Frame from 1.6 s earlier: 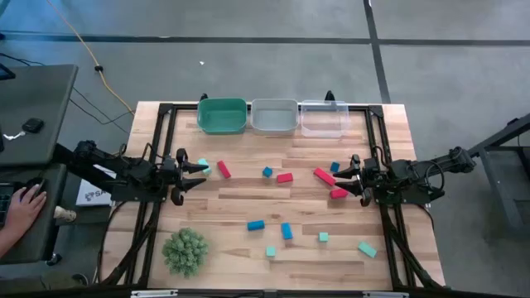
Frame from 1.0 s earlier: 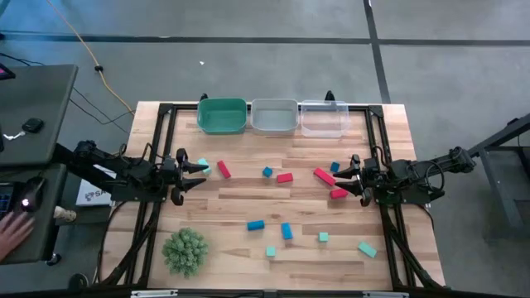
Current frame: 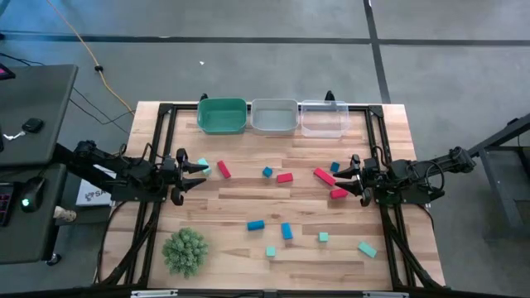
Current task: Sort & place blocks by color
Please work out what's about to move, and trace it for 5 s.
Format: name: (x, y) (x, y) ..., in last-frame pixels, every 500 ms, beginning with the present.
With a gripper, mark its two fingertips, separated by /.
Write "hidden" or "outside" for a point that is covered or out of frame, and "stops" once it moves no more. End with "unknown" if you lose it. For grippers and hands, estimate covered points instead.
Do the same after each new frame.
robot's right gripper: (334, 183)/(333, 175) (334, 183)/(333, 175) (334, 183)/(333, 175) (334, 183)/(333, 175) (334, 183)/(333, 175) (336, 177)/(334, 171) (346, 157)/(344, 151) (353, 142)/(354, 134) (334, 161)/(340, 154) (323, 179)/(328, 169) (316, 180)/(322, 172)

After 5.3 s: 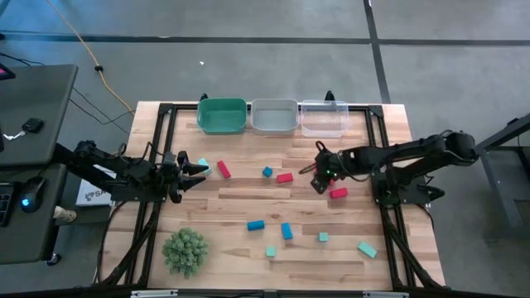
long red block: (324, 176) (324, 176) (324, 176) (324, 176) (324, 176) (324, 176) (323, 176) (317, 170) (308, 142) (303, 125) hidden
robot's right gripper: (315, 177)/(321, 170) (314, 172)/(320, 166) (316, 168)/(323, 161) (318, 170)/(325, 164) (316, 174)/(322, 167) (318, 178)/(324, 171) (319, 178)/(323, 175) (307, 171)/(311, 168) (293, 140)/(297, 137) (302, 104)/(307, 101) (320, 91)/(325, 88)

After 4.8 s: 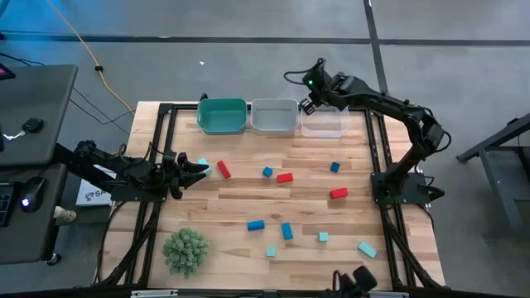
long red block: hidden hidden (325, 112) (324, 115) (324, 119) (323, 123) stops
robot's left gripper: (207, 169)/(206, 175) (207, 169)/(206, 175) (207, 169)/(206, 175) (207, 169)/(206, 175) (207, 169)/(206, 175) (207, 169)/(206, 175) (207, 169)/(206, 175) (206, 166)/(205, 170) (201, 158)/(200, 163) (191, 149)/(191, 156) (194, 147)/(197, 152)
robot's right gripper: (316, 94)/(321, 90) (319, 96)/(324, 92) (319, 111)/(323, 108) (319, 120)/(322, 117) (319, 123)/(323, 119) (318, 124)/(322, 120) (317, 125)/(323, 120) (319, 123)/(326, 118) (315, 114)/(322, 109) (304, 109)/(311, 104) (296, 115)/(303, 109)

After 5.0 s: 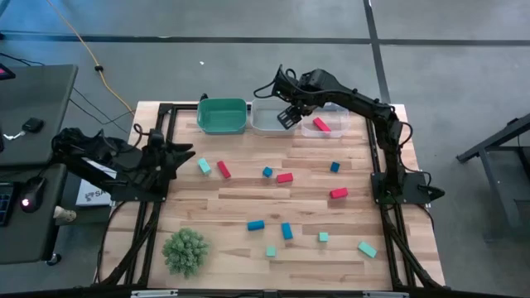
robot's left gripper: (194, 147)/(197, 152) (200, 147)/(203, 149) (210, 142)/(213, 143) (214, 142)/(222, 142) (207, 152)/(215, 151) (204, 163)/(212, 161) (202, 163)/(209, 160) (200, 162)/(207, 158) (200, 165)/(207, 162) (200, 166)/(208, 163) (205, 162)/(205, 162)

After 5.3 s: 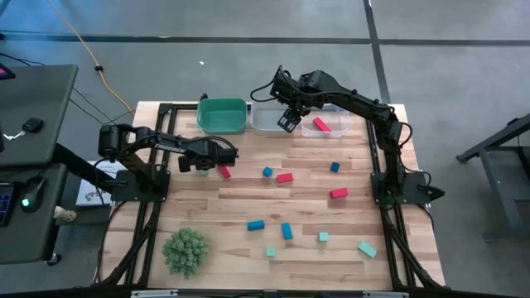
mint green block: (203, 167) (203, 167) hidden (215, 127) hidden hidden hidden hidden hidden hidden hidden
robot's left gripper: (206, 162)/(206, 162) (207, 163)/(207, 163) (213, 160)/(213, 160) (217, 139)/(217, 139) (219, 106)/(219, 106) (222, 111)/(222, 111) (222, 121)/(222, 121) (220, 121)/(221, 121) (219, 120)/(222, 122) (219, 119)/(225, 122) (221, 111)/(226, 113)
robot's right gripper: (293, 116)/(299, 109) (293, 116)/(299, 109) (292, 115)/(297, 108) (292, 115)/(298, 109) (291, 118)/(299, 112) (291, 117)/(299, 113) (291, 117)/(299, 113) (291, 117)/(299, 113) (287, 127)/(294, 122) (282, 140)/(289, 134) (285, 159)/(292, 153)

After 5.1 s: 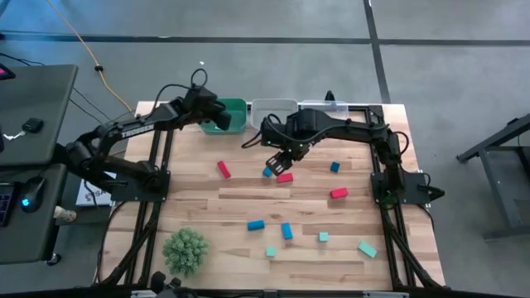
robot's left gripper: (220, 109)/(225, 111) (217, 101)/(222, 104) (213, 110)/(218, 113) (217, 116)/(221, 120) stops
robot's right gripper: (284, 164)/(292, 158) (287, 187)/(295, 181) (293, 214)/(302, 208) (285, 227)/(294, 222) (285, 235)/(294, 231) (285, 234)/(293, 231) (284, 235)/(292, 231) (280, 236)/(291, 231) (283, 238)/(292, 234) (280, 229)/(285, 226) (268, 181)/(272, 178)

